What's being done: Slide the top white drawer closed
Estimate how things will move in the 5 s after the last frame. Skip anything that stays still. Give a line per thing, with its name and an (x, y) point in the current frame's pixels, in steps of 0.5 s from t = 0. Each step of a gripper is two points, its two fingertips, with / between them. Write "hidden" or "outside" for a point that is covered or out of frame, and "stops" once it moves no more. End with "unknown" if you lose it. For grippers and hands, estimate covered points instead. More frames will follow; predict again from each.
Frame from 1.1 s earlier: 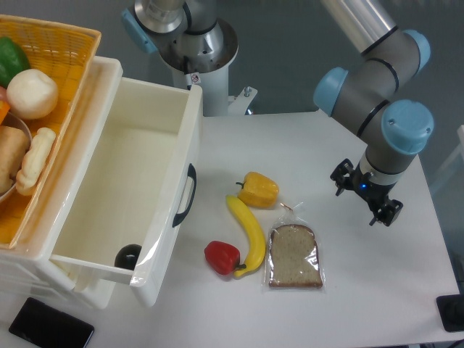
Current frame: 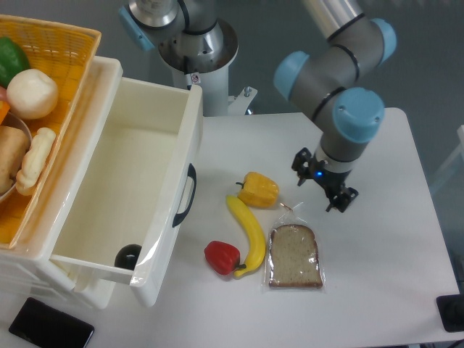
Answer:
white drawer with black handle: (126, 189) (126, 189) (126, 189) (126, 188) (124, 188) (122, 187) (112, 184) (90, 181) (67, 177) (58, 175) (55, 174)
black ball: (129, 258) (129, 258) (129, 258) (129, 258) (128, 257) (126, 256) (115, 253) (91, 250) (75, 248) hidden hidden
gripper: (329, 207)/(302, 182) (277, 191)/(277, 191) (231, 214)/(231, 214) (201, 207)/(201, 207) (197, 200)/(197, 200) (195, 198)/(195, 198) (186, 194)/(186, 194) (163, 193)/(163, 193) (137, 190)/(137, 190) (125, 189)/(125, 189) (130, 192)/(123, 187)

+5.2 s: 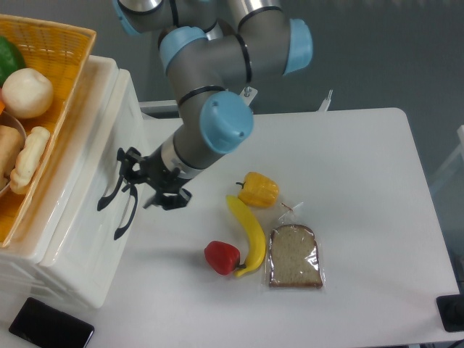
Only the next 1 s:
gripper: (152, 206)/(120, 180) (229, 234)/(190, 211) (307, 230)/(274, 203)

